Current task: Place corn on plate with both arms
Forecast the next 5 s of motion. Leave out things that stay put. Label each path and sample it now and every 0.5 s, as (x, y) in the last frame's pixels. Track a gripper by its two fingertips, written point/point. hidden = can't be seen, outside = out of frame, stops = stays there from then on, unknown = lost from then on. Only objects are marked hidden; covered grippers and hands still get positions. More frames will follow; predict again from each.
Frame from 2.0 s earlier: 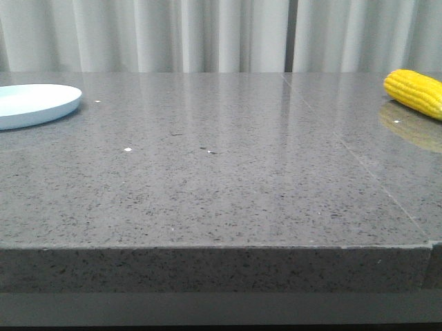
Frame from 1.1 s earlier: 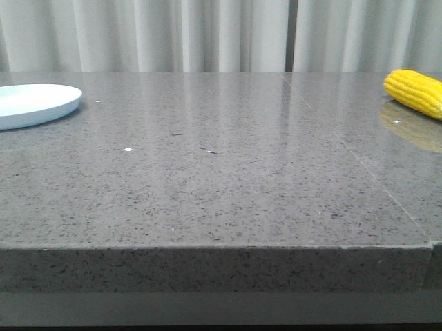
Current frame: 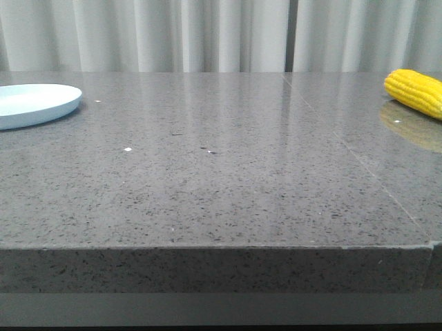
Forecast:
light blue plate: (12, 106) (12, 106) (12, 106) (12, 106) (12, 106) (12, 106) (12, 106) (15, 106) (26, 76) (100, 96) (178, 121)
robot's left gripper: outside outside outside outside outside outside outside outside outside (41, 9)/(41, 8) (142, 68)/(143, 68)

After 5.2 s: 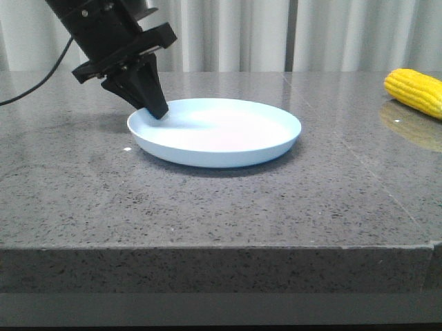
yellow corn cob: (423, 94) (423, 94) (423, 94) (423, 94) (423, 94) (423, 94) (423, 94) (423, 94) (417, 83) (401, 48) (377, 24)
robot's left gripper: (153, 87)/(154, 86) (138, 72)/(164, 64) outside outside outside outside stops
robot's right gripper: outside outside outside outside outside outside outside (435, 60)/outside (400, 100)/outside (408, 94)/(437, 93) (343, 15)/(373, 15)

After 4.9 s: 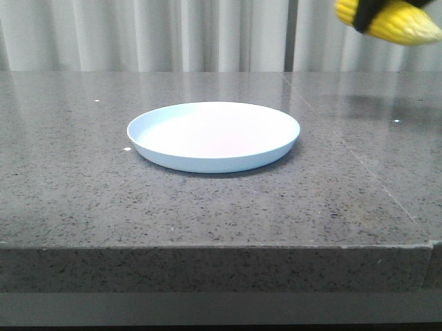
yellow corn cob: (387, 19) (329, 50) (270, 81) (212, 113) stops
robot's right gripper: (362, 27)/(392, 27) (233, 35)/(266, 40) (202, 111)/(235, 117) (221, 74)/(275, 79) outside outside outside outside stops

